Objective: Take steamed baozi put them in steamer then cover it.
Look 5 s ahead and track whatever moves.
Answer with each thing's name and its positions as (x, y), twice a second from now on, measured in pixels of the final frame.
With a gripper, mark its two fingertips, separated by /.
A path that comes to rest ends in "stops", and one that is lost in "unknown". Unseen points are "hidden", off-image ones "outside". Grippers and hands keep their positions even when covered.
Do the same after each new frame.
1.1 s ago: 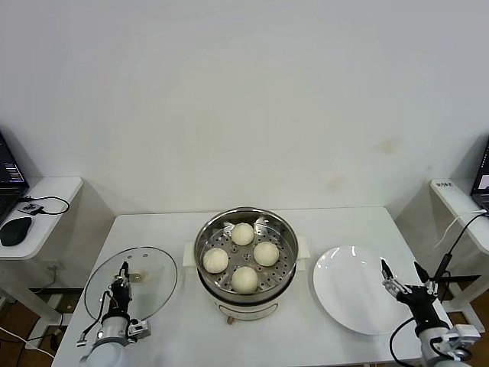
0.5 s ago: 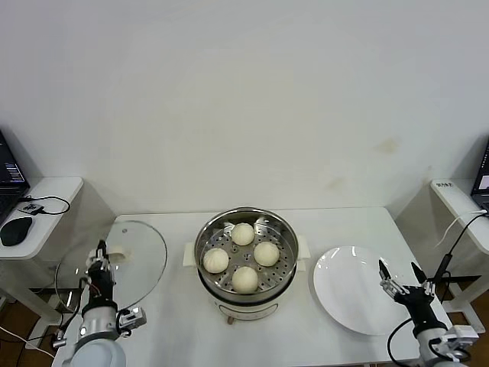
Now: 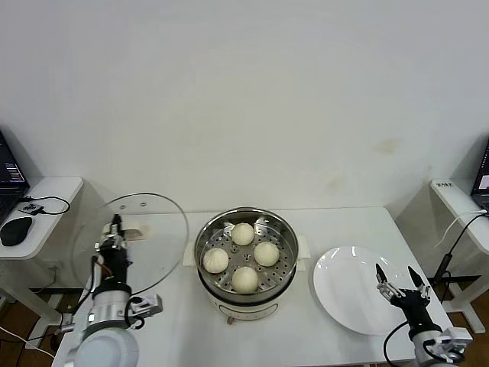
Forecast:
glass lid with cream handle: (130, 245) (176, 242) (207, 243) (235, 247) (247, 249) stops
robot's left gripper: (115, 214)/(116, 216) (164, 210)/(165, 212) (199, 212)/(200, 214) (231, 217)/(232, 219) (247, 217)/(247, 219) (247, 218)/(247, 220) (245, 219)/(245, 221) (246, 221)/(246, 223) (249, 220)/(249, 226) (247, 215)/(249, 234) (243, 216)/(246, 240)
robot's right gripper: (411, 268)/(381, 264) (415, 272)/(384, 267) (418, 273)/(388, 268) (420, 274)/(390, 268) (422, 275)/(391, 270) (425, 276)/(394, 271) (425, 278)/(395, 272) stops

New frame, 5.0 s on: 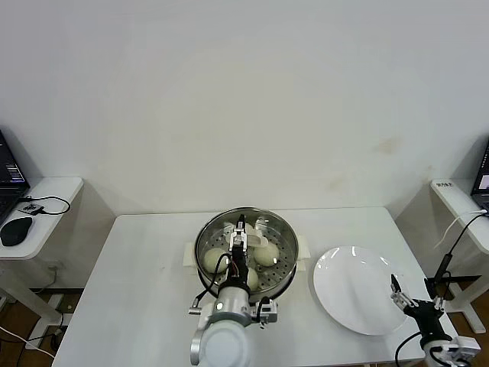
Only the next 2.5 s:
robot's left gripper: (243, 216)/(246, 240) (233, 217)/(237, 241) (199, 208)/(209, 231) (141, 222)/(169, 240) (120, 274)/(155, 280) (116, 302)/(151, 305)
robot's right gripper: (427, 281)/(396, 275) (424, 281)/(393, 275) (412, 281)/(381, 276) (385, 279)/(354, 279) (368, 285)/(337, 288) (361, 284)/(330, 288)

